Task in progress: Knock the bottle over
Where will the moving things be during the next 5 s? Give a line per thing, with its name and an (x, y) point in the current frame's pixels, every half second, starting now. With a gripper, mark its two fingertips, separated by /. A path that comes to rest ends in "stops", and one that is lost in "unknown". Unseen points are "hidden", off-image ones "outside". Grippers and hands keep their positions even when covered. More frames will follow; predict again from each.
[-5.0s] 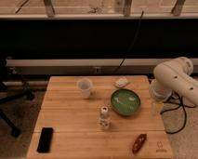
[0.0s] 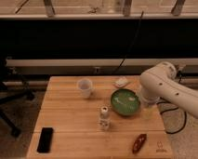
small clear bottle with white cap: (105, 118) (105, 118) (105, 118) (105, 118) (105, 118) (105, 118) (105, 118) (105, 118) (105, 118) (105, 118) (99, 119)
robot's right gripper: (145, 119)/(137, 97) (144, 120)/(135, 98) (143, 120)/(134, 98) (141, 121)/(132, 99) (140, 121)/(130, 99) (138, 122)/(129, 100) (134, 119)/(129, 106) (126, 114)/(126, 112) (119, 114)/(119, 113) (112, 115)/(112, 114) (106, 117)/(105, 116)

